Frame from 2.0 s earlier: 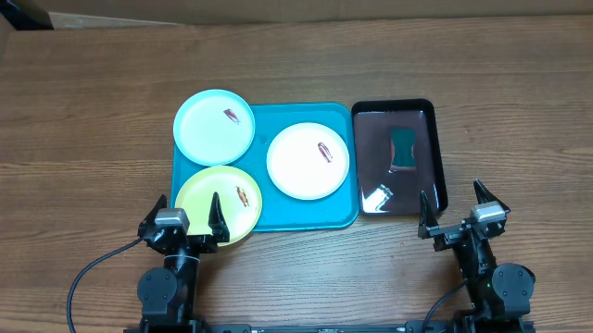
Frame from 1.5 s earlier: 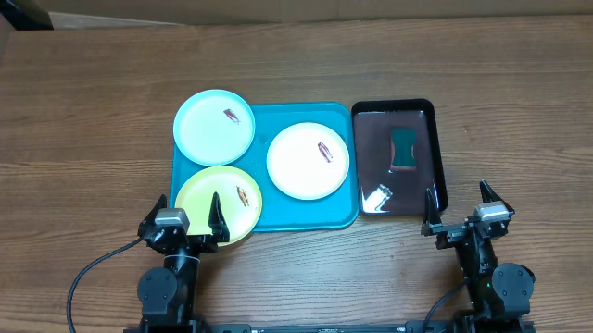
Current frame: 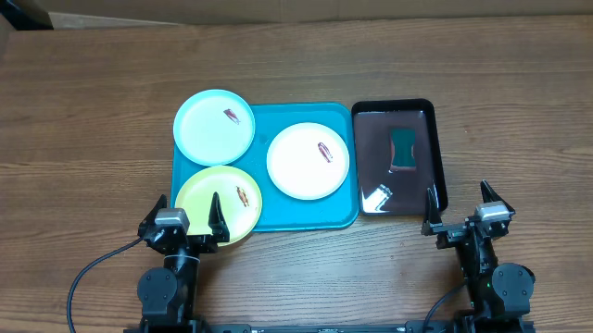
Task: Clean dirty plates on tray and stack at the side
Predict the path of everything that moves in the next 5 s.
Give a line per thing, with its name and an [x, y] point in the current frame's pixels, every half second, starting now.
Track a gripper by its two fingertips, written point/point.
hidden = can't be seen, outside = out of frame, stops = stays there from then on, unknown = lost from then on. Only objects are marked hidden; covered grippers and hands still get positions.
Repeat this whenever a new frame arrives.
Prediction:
robot's left gripper: [166, 197]/[214, 194] [166, 197]/[214, 194] [169, 196]/[217, 195] [159, 204]/[212, 205] [176, 181]/[228, 172] [226, 167]/[239, 163] [237, 168]/[252, 165] [233, 167]/[252, 164] [233, 166]/[251, 163] [233, 166]/[251, 162] [232, 159]/[255, 155]
robot's right gripper: [429, 191]/[481, 182] [429, 191]/[481, 182] [417, 196]/[467, 181] [429, 190]/[479, 173] [419, 136]/[466, 138] [411, 137]/[438, 141] [395, 146]/[417, 148] [394, 148]/[414, 150] [395, 147]/[414, 149] [401, 151]/[408, 152] [410, 127]/[411, 127]

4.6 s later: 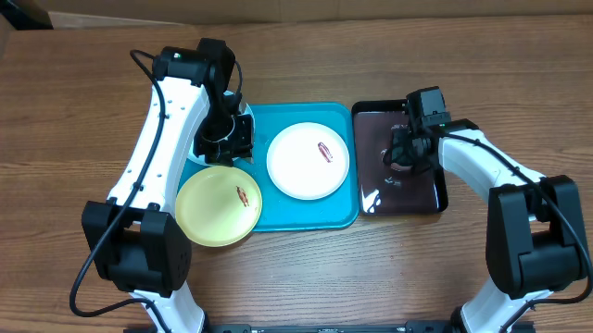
green sponge: [401, 149] [405, 139] [407, 133] [407, 138] [405, 141] [404, 148] [403, 157] [399, 167] [400, 168] [401, 167] [402, 157]
robot's left gripper: [233, 165]/[251, 161] [231, 157]/[257, 152] [239, 150]/[260, 145] [255, 162]/[269, 159] [261, 168]/[273, 166] stops
robot's right gripper: [404, 151]/[404, 151] [412, 124]/[412, 124] [409, 134]/[410, 134] [406, 141]/[407, 141] [405, 145]/[406, 145] [405, 145]/[406, 145] [405, 151]/[406, 151] [392, 165]/[408, 165] [391, 168]/[407, 167] [400, 163]/[401, 163] [402, 146]/[402, 146]

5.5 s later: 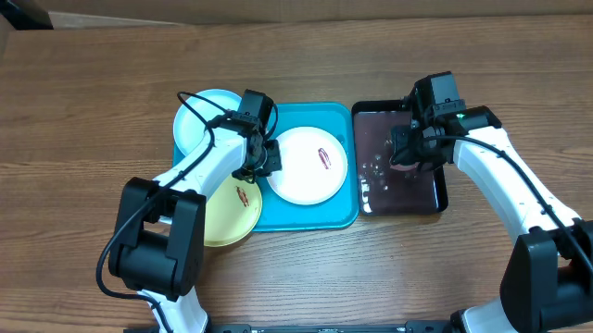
green sponge: [403, 148] [399, 149] [397, 150] [388, 139] [378, 130] [368, 120] hidden hidden hidden hidden hidden
robot's right gripper: [402, 150]/[403, 150] [397, 151]/[397, 151] [397, 150]/[397, 150] [397, 138]/[397, 138] [397, 164]/[397, 164] [366, 123]/[367, 123] [313, 139]/[313, 139] [323, 145]/[323, 145] [326, 146]/[327, 145] [325, 149]/[325, 148] [317, 152]/[317, 152]

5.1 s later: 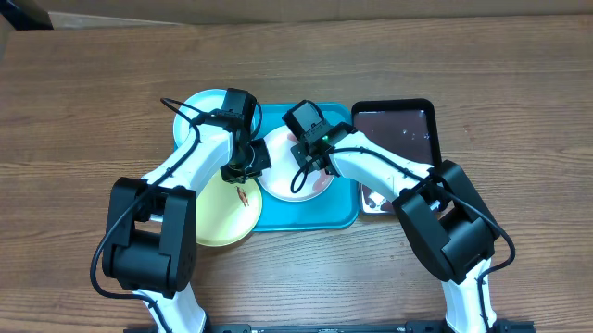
white plate: [296, 163] [297, 163] [297, 163] [297, 163] [298, 163] [301, 161] [306, 156] [310, 150] [312, 150] [310, 155] [313, 162]
green sponge: hidden hidden [304, 155] [366, 143] [401, 153] stops
robot's left gripper: [257, 173]/[258, 173] [257, 173]/[257, 173] [258, 172]/[258, 172] [257, 170]/[261, 169] [257, 172]/[268, 169] [259, 172]/[268, 170] [266, 169]/[266, 169] [270, 147]/[270, 147] [272, 150]/[272, 150] [270, 165]/[273, 165] [267, 170]/[273, 169]
robot's right gripper: [314, 153]/[314, 153] [294, 167]/[295, 167] [299, 152]/[299, 152] [375, 145]/[375, 145] [388, 155]/[413, 154] [415, 119]/[442, 124] [450, 115]/[491, 131] stops

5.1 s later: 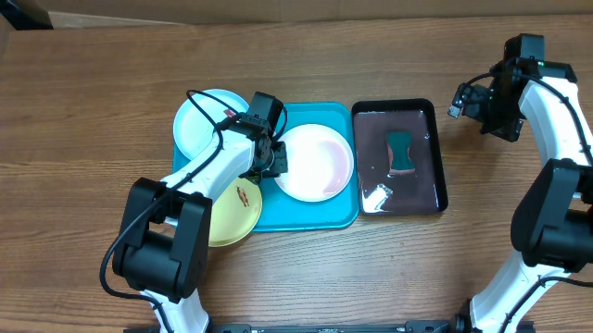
white plate: [313, 163] [305, 146] [301, 125] [331, 114] [372, 119] [389, 124] [398, 130] [403, 135] [408, 140] [350, 129] [250, 106]
robot's left gripper: [267, 170]/[273, 169] [266, 169]/[266, 169] [260, 123]/[260, 123] [290, 102]/[290, 102] [334, 107]/[334, 108] [366, 111]/[366, 111] [374, 113]/[374, 113] [375, 111]/[375, 111] [378, 117]/[378, 117] [357, 122]/[358, 123] [231, 109]/[231, 109]

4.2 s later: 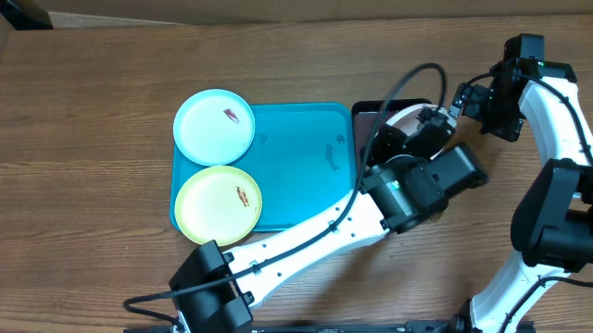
white plate: [410, 142] [310, 120] [210, 97] [163, 125] [115, 154] [122, 150] stops
robot's left gripper: [382, 126]/[382, 126] [318, 113]/[318, 113] [172, 116]/[172, 116] [70, 160]/[70, 160] [85, 181]/[85, 181] [94, 179]/[96, 176] [107, 175]/[116, 160] [160, 143]/[174, 132] [172, 139]/[181, 134] [171, 148]/[181, 142] [175, 152]/[183, 147]

